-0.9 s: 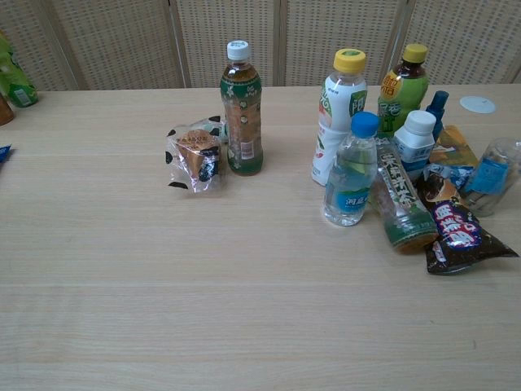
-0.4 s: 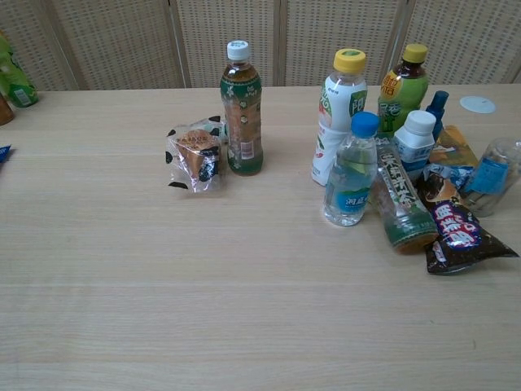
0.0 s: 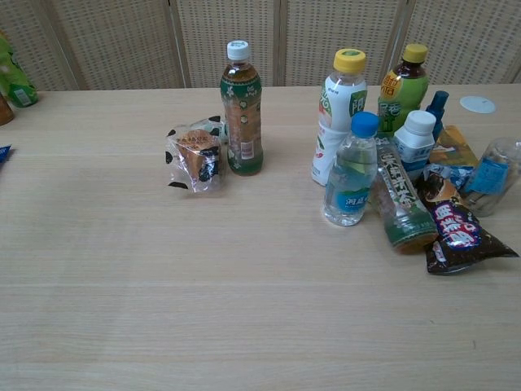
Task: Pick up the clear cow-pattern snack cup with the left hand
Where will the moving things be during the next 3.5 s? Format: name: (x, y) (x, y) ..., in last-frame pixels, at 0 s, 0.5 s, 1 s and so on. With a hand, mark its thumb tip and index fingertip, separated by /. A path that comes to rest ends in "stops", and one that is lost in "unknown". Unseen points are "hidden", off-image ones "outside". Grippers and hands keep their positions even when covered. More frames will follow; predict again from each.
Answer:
cow-pattern wrapped pastry: (195, 154) (196, 154) (196, 153) (197, 156) (181, 147) (115, 86) (50, 27) hidden
left robot hand: outside (85, 164)/(118, 91) (149, 174)/(179, 109) (190, 181)/(211, 129) (180, 167)/(190, 126) (115, 104)/(125, 60) (49, 42)/(59, 0) outside

